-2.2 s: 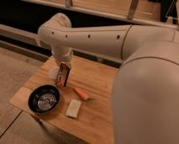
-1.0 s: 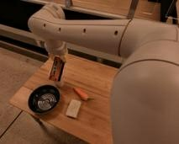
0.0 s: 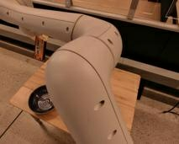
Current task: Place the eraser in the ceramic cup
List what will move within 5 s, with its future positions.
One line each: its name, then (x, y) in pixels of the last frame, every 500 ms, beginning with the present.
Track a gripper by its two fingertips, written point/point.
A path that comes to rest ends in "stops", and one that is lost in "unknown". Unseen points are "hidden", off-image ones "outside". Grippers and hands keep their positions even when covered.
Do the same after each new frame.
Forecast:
orange and black eraser: (40, 48) (48, 44) (56, 43) (61, 47) (60, 55) (60, 61) stops
robot's right gripper: (44, 42)/(46, 42) (52, 38)/(53, 38) (61, 37)/(62, 37) (66, 40)/(67, 40) (63, 49)/(64, 50) (64, 55)/(65, 55) stops

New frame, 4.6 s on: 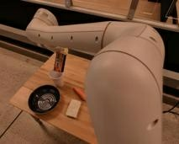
orange and black eraser: (60, 61) (60, 61) (51, 64) (44, 62) (45, 59) (50, 56) (57, 55) (59, 56) (58, 58) stops
robot's right gripper: (64, 55)/(65, 55) (64, 55)/(65, 55) (54, 57)/(56, 57) (44, 57)/(45, 57) (45, 50)/(46, 50) (52, 47)/(53, 47) (60, 46)/(61, 46) (63, 46)/(64, 46) (59, 52)/(60, 52) stops

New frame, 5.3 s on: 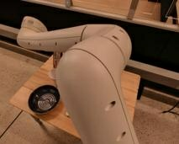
orange and black eraser: (58, 59) (58, 59) (58, 61) (59, 64) hidden hidden hidden hidden hidden hidden hidden
robot's right gripper: (59, 52)/(61, 52) (59, 52)/(61, 52) (59, 52)/(61, 52) (61, 59)/(62, 59) (59, 58)/(61, 57) (53, 54)/(54, 53) (63, 52)/(64, 51) (60, 55)/(61, 55) (59, 58)/(60, 58) (60, 59)/(61, 59) (56, 59)/(65, 59)

